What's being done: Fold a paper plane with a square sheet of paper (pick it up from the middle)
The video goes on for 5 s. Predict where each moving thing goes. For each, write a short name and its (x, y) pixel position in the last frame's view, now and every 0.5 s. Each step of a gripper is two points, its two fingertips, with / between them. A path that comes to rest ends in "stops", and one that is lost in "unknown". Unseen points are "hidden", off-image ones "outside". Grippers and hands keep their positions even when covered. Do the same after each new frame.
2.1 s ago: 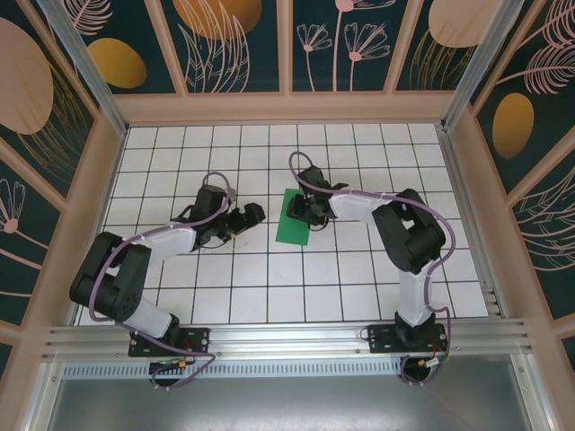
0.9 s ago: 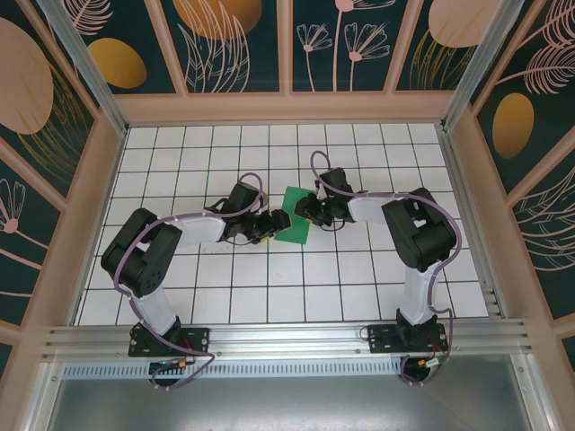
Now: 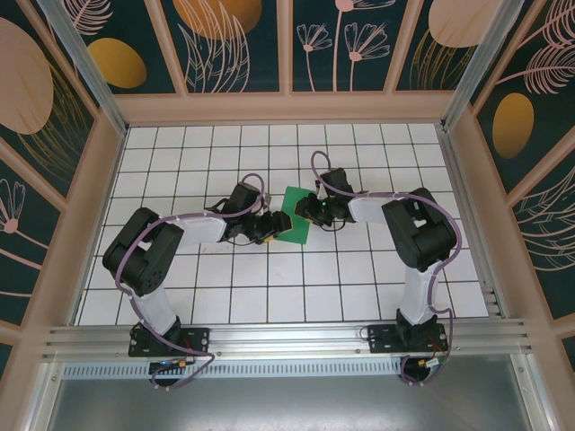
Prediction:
robot's left gripper: (277, 235)/(291, 228) (285, 223)/(296, 217) (288, 221)/(297, 216) (288, 223)/(297, 218) (293, 224)/(300, 219) (295, 221)/(303, 215) (295, 218)/(299, 215) (295, 219)/(296, 219) (295, 219)/(296, 219) (295, 220)/(297, 219) (299, 220)/(302, 218)
robot's right gripper: (297, 213)/(304, 217) (298, 214)/(303, 217) (304, 215)/(309, 218) (304, 217)/(308, 220) (304, 218)/(308, 220) (304, 217)/(308, 220) (304, 215)/(308, 218) (302, 217)/(306, 220) (299, 221)/(302, 223) (303, 220)/(303, 221) (308, 221)/(308, 221)

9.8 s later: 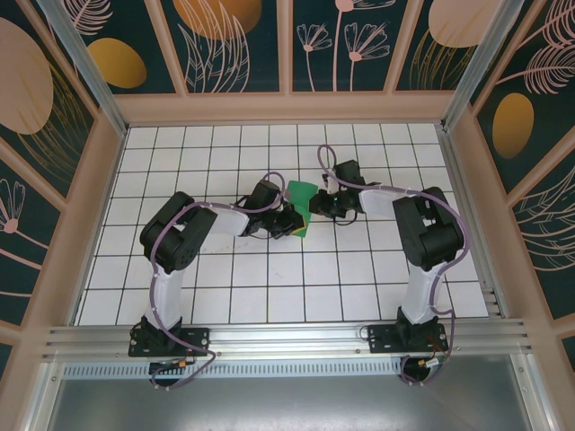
robot's left gripper: (303, 226)/(304, 226) (303, 226)/(303, 225) (302, 226)/(303, 225) (302, 226)/(303, 225) (302, 226)/(303, 225) (300, 224)/(301, 223) (293, 207)/(295, 206) (295, 211)/(296, 210) stops
robot's right gripper: (310, 209)/(314, 210) (310, 213)/(313, 214) (307, 208)/(309, 208) (304, 210)/(305, 210) (304, 212)/(305, 212) (305, 212)/(306, 212) (305, 212)/(306, 212) (305, 212)/(306, 212) (305, 211)/(306, 211) (305, 211)/(306, 211) (299, 226)/(300, 226)

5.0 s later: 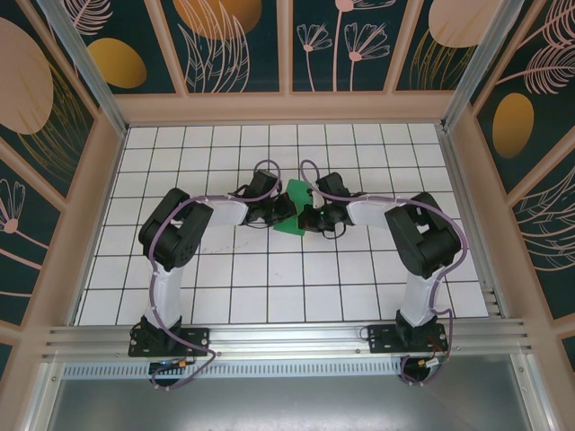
robot's left gripper: (293, 213)/(294, 212) (293, 212)/(294, 212) (293, 212)/(294, 212) (293, 213)/(294, 212) (293, 213)/(294, 212) (293, 213)/(294, 212) (279, 204)/(281, 203) (272, 197)/(274, 196) (286, 214)/(288, 213) (293, 209)/(294, 209) (288, 214)/(289, 213)
robot's right gripper: (299, 226)/(300, 226) (300, 228)/(300, 228) (299, 228)/(299, 228) (306, 237)/(306, 237) (300, 221)/(300, 221) (303, 229)/(303, 229) (303, 230)/(304, 230) (302, 230)/(302, 230) (298, 235)/(298, 235) stops

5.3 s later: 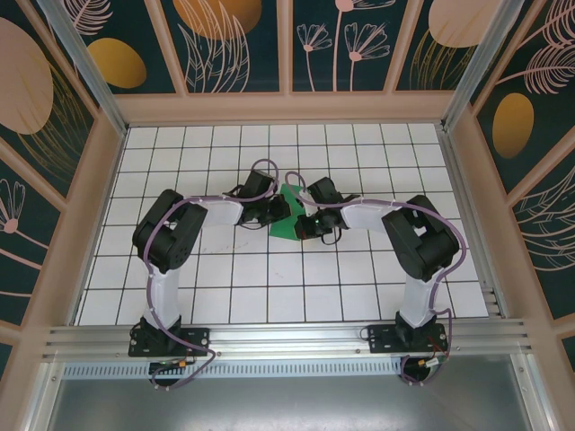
robot's left gripper: (286, 213)/(287, 212) (283, 210)/(283, 210) (281, 209)/(281, 209) (281, 209)/(281, 208) (280, 209)/(281, 208) (280, 209)/(281, 208) (281, 209)/(281, 208) (280, 208)/(281, 208) (275, 205)/(276, 205) (261, 197)/(264, 197) (254, 191)/(262, 187)
robot's right gripper: (298, 235)/(298, 235) (298, 234)/(298, 234) (288, 216)/(288, 216) (285, 219)/(285, 219) (287, 223)/(287, 223) (299, 238)/(299, 238) (291, 223)/(292, 223) (294, 227)/(295, 227) (295, 225)/(295, 225) (294, 224)/(295, 224) (301, 198)/(309, 200)

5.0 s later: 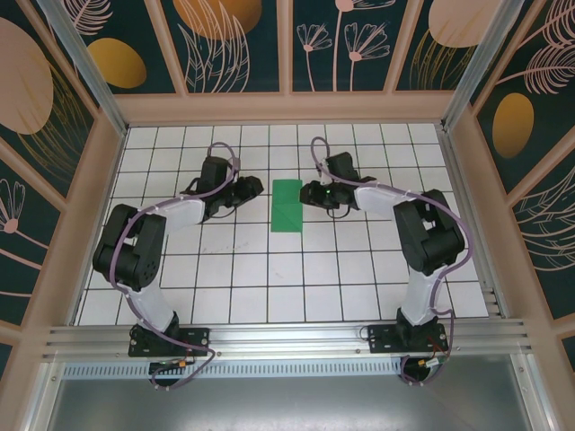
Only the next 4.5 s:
green folded paper: (287, 206) (287, 206) (287, 206) (288, 205) (289, 205) (289, 204) (288, 203) (261, 181) (230, 182) (243, 186)
robot's left gripper: (255, 191)/(262, 187) (273, 204)/(279, 199) (275, 208)/(281, 203) (277, 213)/(283, 208) (281, 208)/(288, 203) (285, 203)/(291, 199) (285, 202)/(286, 202) (262, 179)/(263, 179) (239, 178)/(239, 179) (259, 199)/(260, 199)
robot's right gripper: (301, 198)/(310, 200) (300, 202)/(304, 203) (297, 202)/(302, 203) (301, 203)/(301, 203) (305, 203)/(305, 203) (304, 203)/(305, 203) (310, 185)/(323, 191) (325, 175)/(349, 184) (344, 173)/(367, 186) (358, 176)/(380, 191)

